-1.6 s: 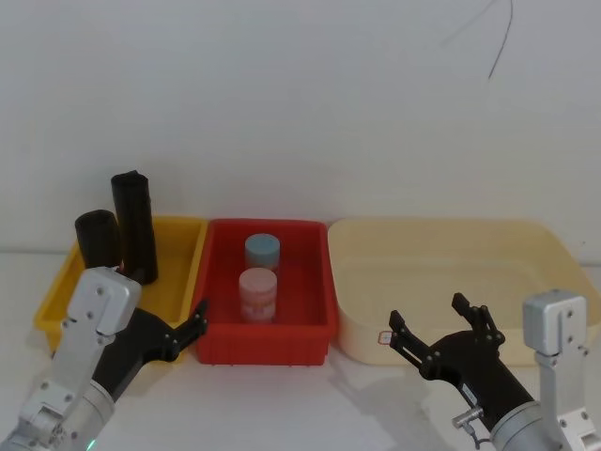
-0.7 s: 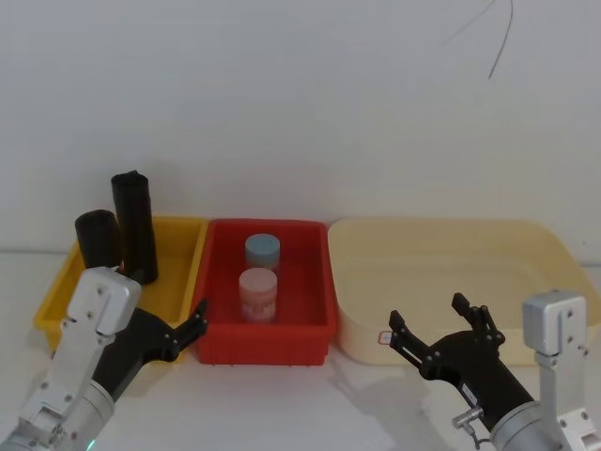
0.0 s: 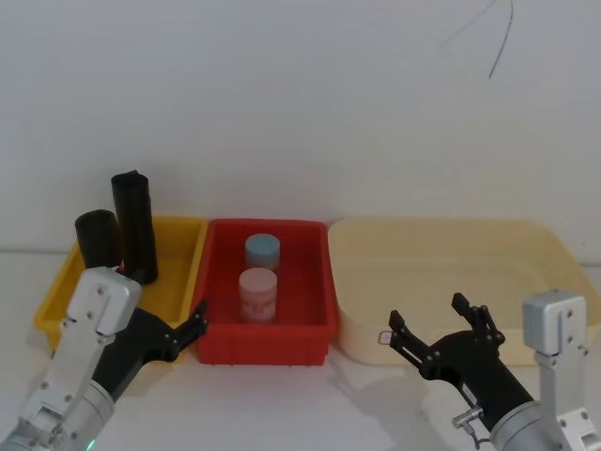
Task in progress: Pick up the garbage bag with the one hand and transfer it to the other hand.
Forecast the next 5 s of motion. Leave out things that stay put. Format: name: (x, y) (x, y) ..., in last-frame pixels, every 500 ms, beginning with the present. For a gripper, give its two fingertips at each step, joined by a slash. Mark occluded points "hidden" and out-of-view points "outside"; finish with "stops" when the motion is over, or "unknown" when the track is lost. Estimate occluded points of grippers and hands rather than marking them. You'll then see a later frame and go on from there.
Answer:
black garbage bag roll: (104, 267) (104, 267) (104, 267) (104, 267) (104, 267) (104, 267) (104, 266) (103, 266) (105, 260) (121, 233) (136, 206)
robot's left gripper: (143, 272)/(203, 302) (126, 273)/(185, 306) (89, 268)/(146, 299) (69, 254)/(127, 281) (56, 244)/(114, 269) (53, 235)/(111, 258) (61, 225)/(117, 248) (75, 223)/(122, 243) (89, 226)/(115, 238) (92, 215)/(115, 224) (114, 163)/(136, 172)
robot's right gripper: (395, 317)/(455, 298) (383, 318)/(443, 299) (376, 332)/(435, 315) (367, 342)/(423, 325) (357, 344)/(412, 327) (349, 345)/(402, 327) (344, 350)/(397, 329) (343, 359)/(396, 334) (344, 362)/(396, 336) (339, 355)/(391, 329) (325, 344)/(377, 310)

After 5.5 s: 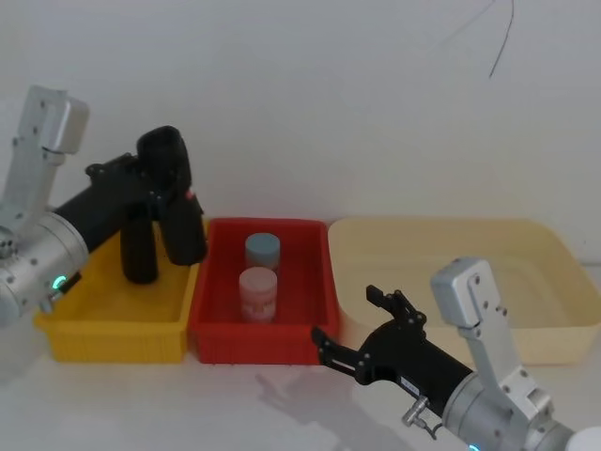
black garbage bag roll: (173, 195) (212, 222) (229, 232) (242, 239) (251, 244) (257, 250) (264, 254) (275, 254) (283, 257) (286, 261) (288, 262)
robot's left gripper: (162, 153)/(184, 163) (202, 178)/(224, 189) (218, 189)/(240, 199) (230, 194)/(252, 204) (240, 197)/(262, 207) (244, 205)/(266, 215) (256, 210)/(278, 221) (265, 209)/(288, 220) (274, 214)/(296, 225) (278, 218)/(300, 230) (279, 220)/(302, 231)
robot's right gripper: (315, 331)/(367, 292) (291, 326)/(344, 284) (269, 321)/(322, 280) (256, 317)/(309, 277) (246, 310)/(299, 271) (260, 300)/(313, 262) (264, 298)/(316, 261) (252, 310)/(302, 271) (250, 308)/(300, 269) (256, 300)/(302, 266) (265, 292)/(295, 271)

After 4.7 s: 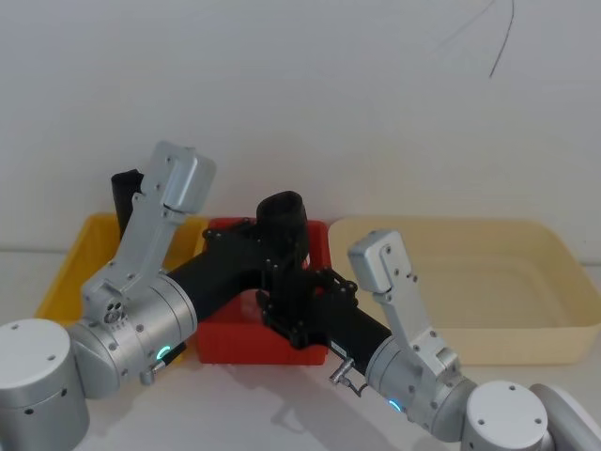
black garbage bag roll: (287, 262) (288, 262) (292, 262) (312, 246) (347, 224) (380, 212) (399, 255) (398, 275) stops
robot's left gripper: (279, 219)/(301, 231) (279, 220)/(302, 231) (269, 214)/(314, 237) (257, 209)/(315, 239) (213, 202)/(271, 228) (150, 200)/(210, 220) (96, 198)/(159, 211) (63, 200)/(128, 210) (54, 201)/(119, 210) stops
robot's right gripper: (261, 296)/(298, 269) (265, 292)/(295, 271) (269, 292)/(298, 271) (284, 280)/(314, 260) (330, 250)/(358, 232) (363, 238)/(390, 220) (380, 243)/(412, 220) (380, 250)/(425, 216) (367, 254)/(412, 220) (315, 271)/(355, 235) (260, 281)/(297, 244)

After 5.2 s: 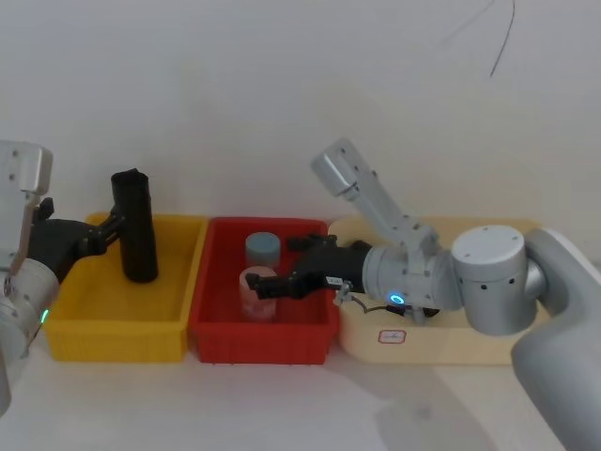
pink-lidded small jar: (258, 294) (258, 294) (258, 294) (258, 294) (258, 294) (258, 294) (258, 293) (272, 278) (310, 244) (348, 210) (370, 203)
robot's right gripper: (248, 281)/(285, 244) (240, 293)/(276, 258) (243, 303)/(278, 268) (244, 303)/(278, 267) (251, 306)/(285, 271) (248, 310)/(281, 275) (244, 306)/(270, 278) (244, 303)/(266, 279) (254, 278)/(277, 254) (303, 220)/(331, 196) (393, 201)/(426, 179)

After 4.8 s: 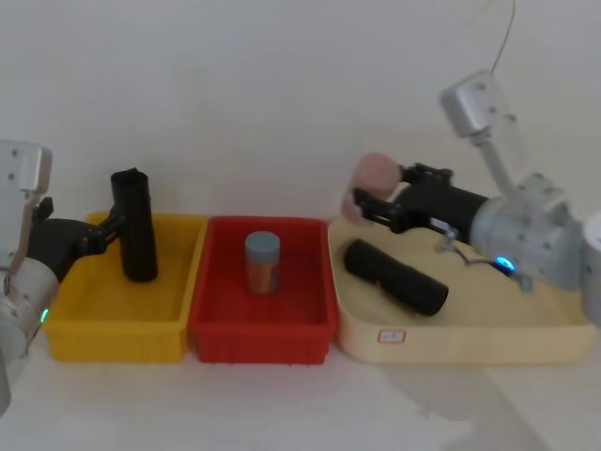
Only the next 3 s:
pink-lidded small jar: (371, 189) (367, 223) (364, 257) (361, 291) stops
robot's left gripper: (50, 201)/(116, 210) (50, 201)/(116, 210) (50, 201)/(116, 210) (50, 201)/(116, 210) (50, 201)/(116, 210) (53, 201)/(118, 210) (77, 196)/(139, 211)
robot's right gripper: (363, 195)/(394, 172) (412, 237)/(445, 217) (393, 279)/(430, 253) (381, 295)/(428, 263) (386, 281)/(435, 248) (390, 274)/(442, 242) (384, 279)/(435, 244)

